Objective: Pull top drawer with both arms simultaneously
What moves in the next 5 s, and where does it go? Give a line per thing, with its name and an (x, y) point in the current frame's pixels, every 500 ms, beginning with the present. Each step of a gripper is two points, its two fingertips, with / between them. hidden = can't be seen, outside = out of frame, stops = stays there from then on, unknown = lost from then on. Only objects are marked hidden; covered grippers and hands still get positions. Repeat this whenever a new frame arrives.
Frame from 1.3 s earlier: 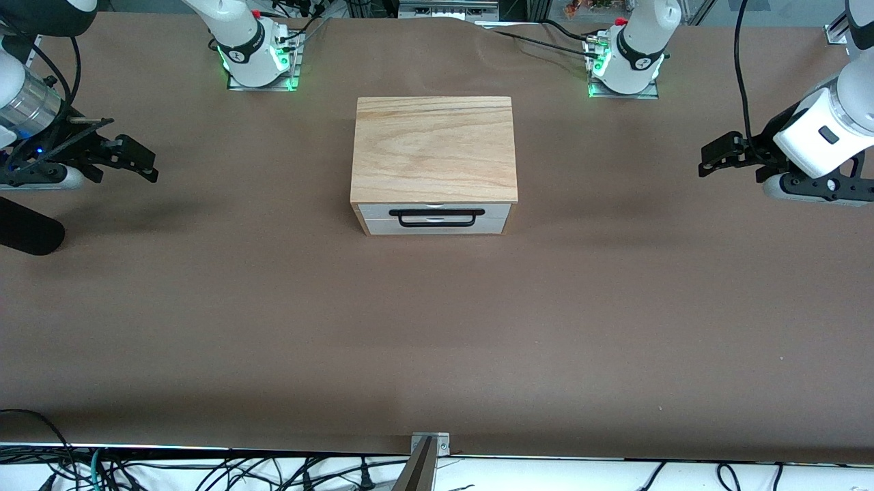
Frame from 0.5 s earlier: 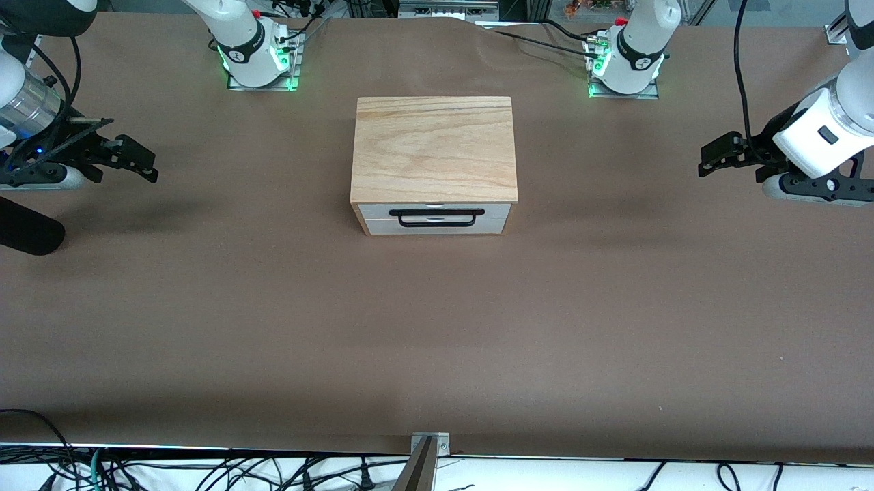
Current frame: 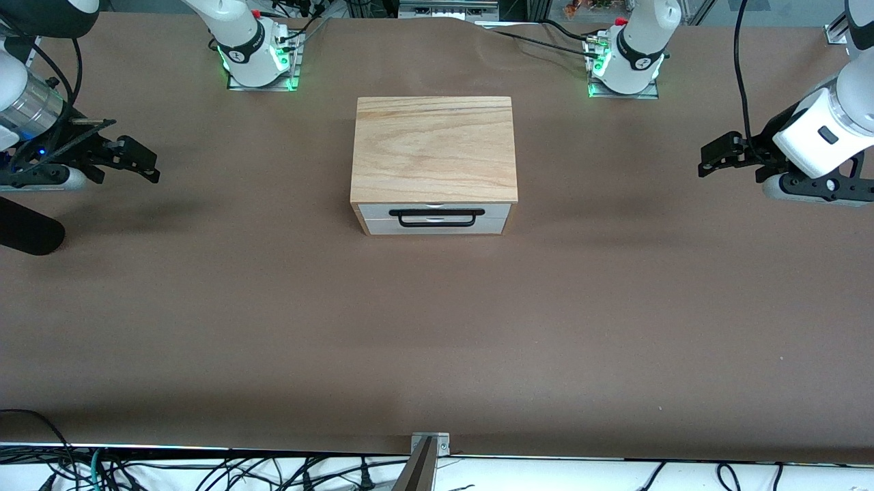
robot's left gripper: (701, 171)/(754, 176) (701, 171)/(754, 176) (701, 171)/(754, 176) (690, 180)/(740, 186) (615, 201)/(657, 209) (547, 224)/(579, 230) (504, 234)/(522, 246) (492, 231)/(499, 246) (476, 220)/(480, 236) (471, 220)/(473, 229) (470, 222)/(470, 225)
robot's right gripper: (104, 179)/(154, 179) (106, 179)/(155, 179) (119, 178)/(167, 178) (142, 179)/(189, 177) (224, 195)/(258, 190) (315, 216)/(340, 211) (376, 231)/(392, 224) (403, 228)/(409, 213) (408, 228)/(409, 215) (411, 223)/(412, 218) (412, 222)/(412, 218)

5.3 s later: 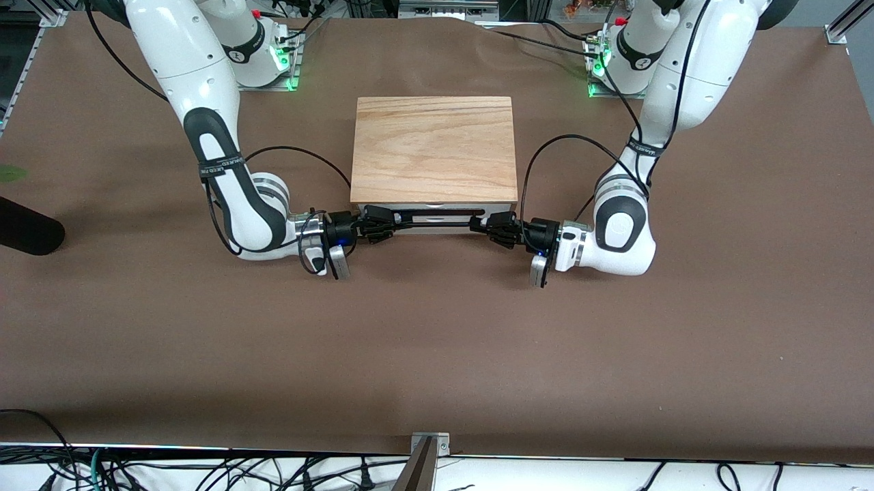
white-fronted wooden drawer with black handle: (436, 176) (436, 197) (436, 217) (435, 236) (434, 243) stops
robot's left gripper: (470, 222)/(470, 225) (471, 236)/(471, 239) (472, 267)/(473, 270) (473, 290)/(474, 292) (471, 299)/(471, 300) (474, 309)/(475, 310) (478, 314)/(483, 321) (481, 315)/(486, 323) (499, 315)/(507, 323) (542, 300)/(560, 314) (621, 290)/(642, 320)
robot's right gripper: (412, 222)/(412, 218) (412, 236)/(412, 232) (412, 267)/(412, 264) (411, 289)/(412, 286) (409, 296)/(410, 293) (415, 297)/(416, 293) (408, 301)/(415, 287) (394, 303)/(404, 287) (347, 311)/(367, 296) (257, 286)/(288, 267) (161, 234)/(201, 216)

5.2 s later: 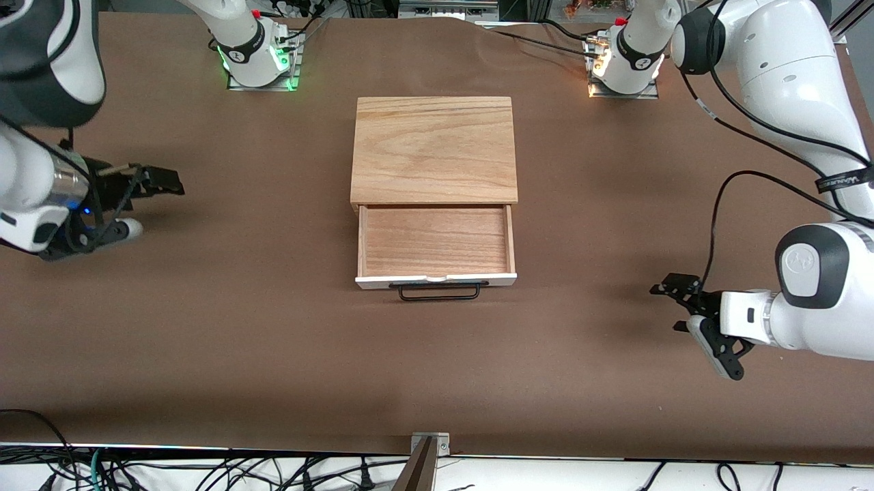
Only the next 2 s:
robot's left gripper: (653, 290)/(675, 323) (680, 284)/(713, 313) (737, 249)/(789, 275) (763, 207)/(818, 228) (707, 168)/(761, 171)
robot's right gripper: (132, 203)/(179, 190) (122, 183)/(169, 180) (102, 167)/(151, 164) (94, 174)/(143, 172) (91, 176)/(140, 175)

